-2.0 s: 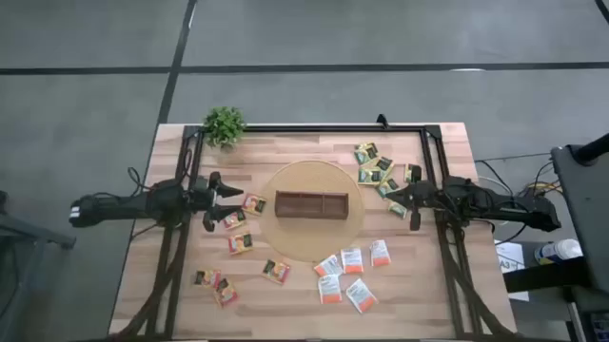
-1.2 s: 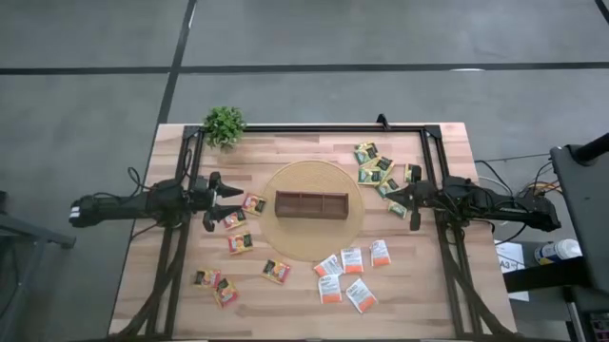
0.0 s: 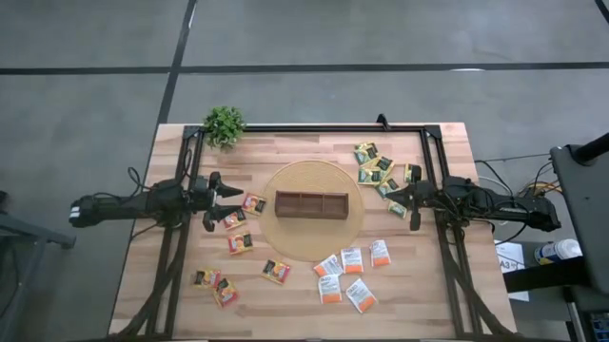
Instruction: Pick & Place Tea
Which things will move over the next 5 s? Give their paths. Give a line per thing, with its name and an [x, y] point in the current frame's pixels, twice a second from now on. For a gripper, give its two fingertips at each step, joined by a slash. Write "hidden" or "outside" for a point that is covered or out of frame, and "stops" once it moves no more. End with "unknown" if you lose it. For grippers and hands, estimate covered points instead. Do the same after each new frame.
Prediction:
robot's right gripper: [386, 196]/[386, 196] [386, 196]/[386, 196] [386, 196]/[386, 196] [402, 175]/[402, 175] [479, 152]/[479, 152] [539, 74]/[539, 74] [565, 20]/[565, 20] outside outside outside [400, 38]/[401, 38]

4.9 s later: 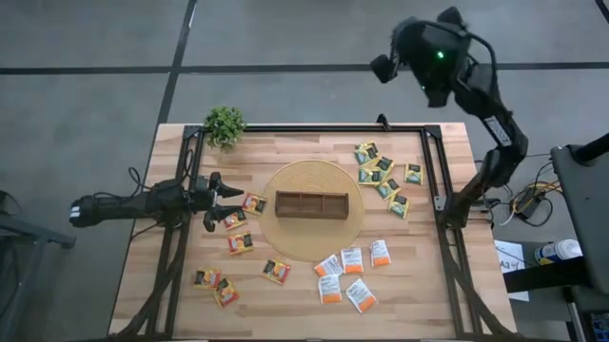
robot's right gripper: [404, 27]/[405, 27] [395, 86]/[395, 86] [395, 119]/[395, 119] [393, 145]/[394, 145] [384, 151]/[390, 145] [384, 159]/[392, 155] [383, 164]/[391, 159] [381, 168]/[389, 164] [379, 168]/[387, 165] [382, 171]/[386, 169] [385, 170]/[385, 170]

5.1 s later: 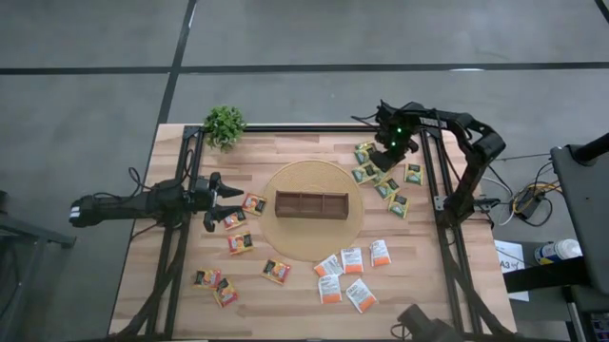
green and yellow tea packet: [378, 169] [382, 164] [377, 168] [358, 175] [342, 182] [336, 189] [335, 193] stops
robot's right gripper: [385, 169]/[385, 169] [389, 161]/[389, 161] [384, 166]/[384, 166] [360, 167]/[360, 167] [348, 180]/[348, 180] [340, 187]/[340, 186] [341, 189]/[341, 189] stops

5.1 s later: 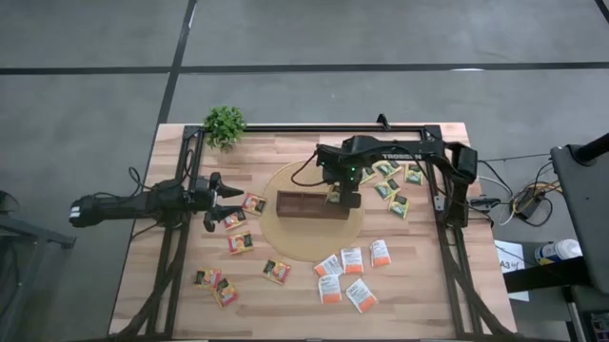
robot's right gripper: [345, 189]/[345, 189] [345, 188]/[345, 188] [345, 191]/[345, 191] [347, 190]/[347, 183] [353, 175]/[355, 168] [372, 162]/[377, 158] [386, 169]/[392, 168] [394, 166]/[400, 166] [390, 158]/[397, 160] [394, 162]/[400, 166] [395, 167]/[400, 171]

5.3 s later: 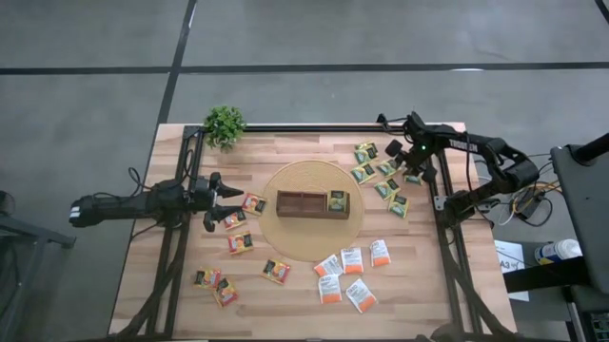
green and yellow tea packet: [388, 167] [386, 166] [385, 165] [385, 165] [383, 165] [384, 164] [378, 165] [360, 174] [342, 185] [333, 199] [334, 198]
robot's right gripper: [394, 170]/[400, 174] [392, 168]/[397, 173] [390, 164]/[395, 168] [387, 164]/[392, 169] [389, 165]/[389, 165] [390, 162]/[390, 162] [385, 153]/[385, 153] [368, 164]/[368, 164] [349, 181]/[349, 181] [339, 191]/[339, 191] [339, 188]/[339, 188]

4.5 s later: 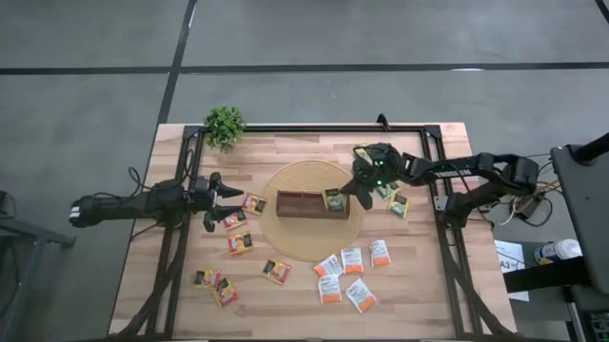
robot's right gripper: [339, 191]/[339, 191] [339, 188]/[339, 188] [341, 191]/[341, 190] [342, 193]/[344, 188] [353, 179]/[355, 174] [368, 165]/[372, 164] [386, 181]/[392, 181] [397, 188]/[403, 189] [394, 189]/[400, 189] [390, 188]/[397, 188] [388, 188]/[394, 188]

